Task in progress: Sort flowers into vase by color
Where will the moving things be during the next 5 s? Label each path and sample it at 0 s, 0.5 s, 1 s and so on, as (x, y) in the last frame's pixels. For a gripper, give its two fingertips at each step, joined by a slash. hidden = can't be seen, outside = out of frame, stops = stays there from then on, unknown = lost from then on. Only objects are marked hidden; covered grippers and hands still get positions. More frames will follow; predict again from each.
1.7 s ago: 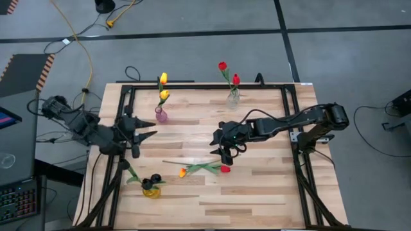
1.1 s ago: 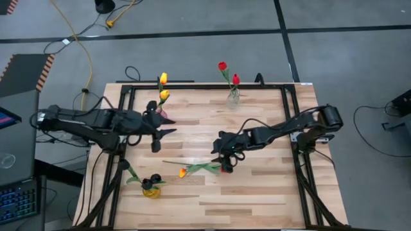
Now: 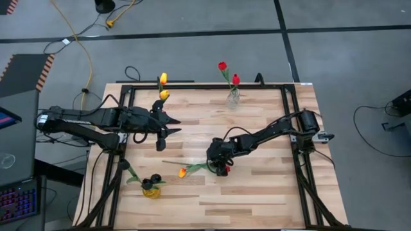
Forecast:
yellow tulip: (198, 167) (196, 165) (186, 155) (168, 126) (161, 99) (169, 83) (170, 92) (172, 97) (172, 99) (172, 100) (168, 99)
robot's left gripper: (180, 123)/(181, 129) (180, 123)/(181, 129) (176, 120)/(177, 126) (160, 111)/(161, 118) (153, 96)/(156, 107) (151, 92)/(155, 105) (170, 92)/(175, 105) (171, 91)/(176, 104) (178, 98)/(181, 108) (178, 100)/(179, 104) (178, 101)/(178, 102)
robot's right gripper: (211, 165)/(210, 160) (209, 163)/(209, 161) (202, 156)/(202, 155) (180, 128)/(180, 127) (174, 107)/(174, 106) (178, 92)/(178, 92) (176, 99)/(176, 98) (177, 102)/(177, 101) stops

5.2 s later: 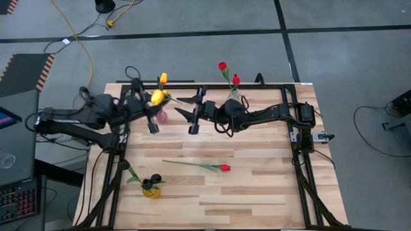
yellow tulip: (165, 98) (131, 90) (132, 92) (138, 92) (144, 93) (148, 93) (148, 92) (150, 94) (154, 98) (156, 102) (157, 106)
robot's left gripper: (171, 97)/(172, 99) (141, 90)/(141, 91) (137, 92)/(138, 93) (145, 94)/(146, 96) (147, 93)/(148, 94) (150, 94)/(151, 95) (151, 92)/(152, 93) (151, 94)/(152, 95) (155, 96)/(156, 97) (154, 95)/(158, 99) (148, 93)/(153, 99)
robot's right gripper: (175, 107)/(177, 99) (172, 112)/(175, 101) (172, 119)/(174, 109) (173, 120)/(174, 109) (173, 120)/(174, 109) (173, 120)/(174, 109) (173, 120)/(174, 109) (173, 120)/(174, 109) (173, 120)/(174, 109) (173, 120)/(174, 110) (174, 123)/(175, 113)

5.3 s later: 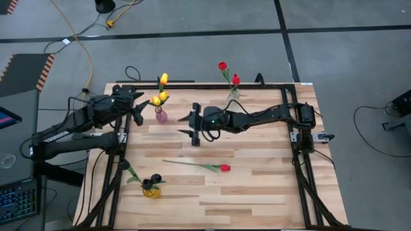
red tulip: (202, 166) (202, 166) (202, 166) (202, 165) (202, 164) (203, 164) (199, 153) (193, 139) (189, 124) (185, 122) (184, 123)
robot's left gripper: (144, 94)/(149, 100) (144, 94)/(149, 101) (144, 94)/(149, 101) (147, 98)/(151, 105) (147, 99)/(151, 107) (147, 99)/(151, 107) (143, 97)/(145, 106) (156, 109)/(154, 118) (176, 113)/(175, 121) (179, 120)/(178, 128) (170, 115)/(168, 123)
robot's right gripper: (177, 130)/(178, 120) (195, 150)/(195, 141) (201, 168)/(201, 159) (199, 169)/(200, 161) (203, 170)/(204, 164) (204, 166)/(204, 166) (204, 156)/(203, 155) (198, 138)/(198, 137) (191, 124)/(191, 123) (186, 120)/(185, 119) (185, 123)/(185, 122)

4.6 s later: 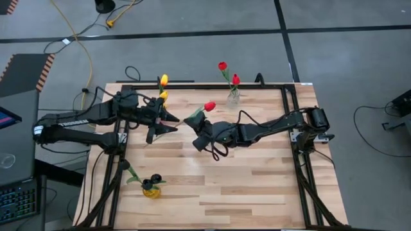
red tulip: (184, 121) (184, 123) (184, 124) (184, 125) (183, 127) (182, 128) (183, 127) (185, 125) (185, 118) (185, 112) (187, 112)
robot's left gripper: (179, 121)/(177, 128) (168, 114)/(166, 123) (166, 115)/(164, 124) (168, 124)/(167, 132) (170, 128)/(170, 135) (176, 131)/(176, 137) (176, 134)/(176, 134) (176, 132)/(176, 132) (176, 126)/(176, 126) (179, 116)/(179, 116) (179, 115)/(179, 115)
robot's right gripper: (185, 120)/(185, 120) (185, 123)/(185, 122) (185, 123)/(184, 122) (184, 123)/(183, 123) (183, 127)/(182, 126) (182, 128)/(182, 127) (182, 128)/(182, 127) (182, 131)/(181, 126) (181, 137)/(182, 129) (183, 122)/(188, 114) (179, 114)/(184, 107)

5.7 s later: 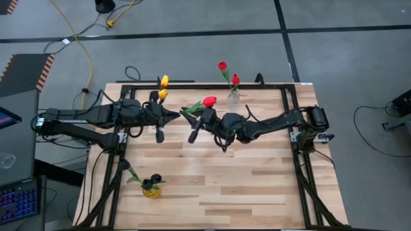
red tulip: (189, 111) (199, 107) (224, 94) (239, 80) (236, 79) (231, 82) (229, 85) (229, 87) stops
robot's left gripper: (179, 115)/(179, 115) (176, 109)/(177, 115) (149, 97)/(149, 99) (141, 106)/(141, 106) (144, 110)/(144, 110) (145, 111)/(145, 111) (150, 113)/(150, 113) (150, 114)/(150, 114) (150, 114)/(150, 114) (155, 117)/(155, 117) (161, 124)/(161, 124)
robot's right gripper: (180, 109)/(182, 106) (184, 106)/(185, 105) (217, 94)/(218, 92) (236, 83)/(236, 82) (233, 80)/(234, 79) (228, 85)/(228, 84) (227, 87)/(228, 86) (226, 88)/(229, 85) (230, 89)/(233, 85) (250, 94)/(253, 90) (244, 113)/(246, 109)

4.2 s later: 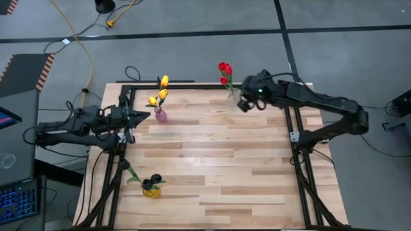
robot's left gripper: (151, 114)/(151, 114) (158, 119)/(158, 119) (161, 123)/(161, 123) (157, 125)/(157, 125) (158, 127)/(158, 127) (158, 127)/(158, 127) (159, 127)/(159, 127) (159, 127)/(159, 127) (159, 127)/(159, 127) (159, 127)/(159, 127) (160, 133)/(160, 133)
robot's right gripper: (238, 88)/(241, 84) (246, 103)/(249, 100) (247, 115)/(248, 112) (251, 118)/(252, 115) (251, 121)/(252, 118) (257, 122)/(257, 118) (258, 116)/(260, 113) (256, 125)/(257, 121) stops

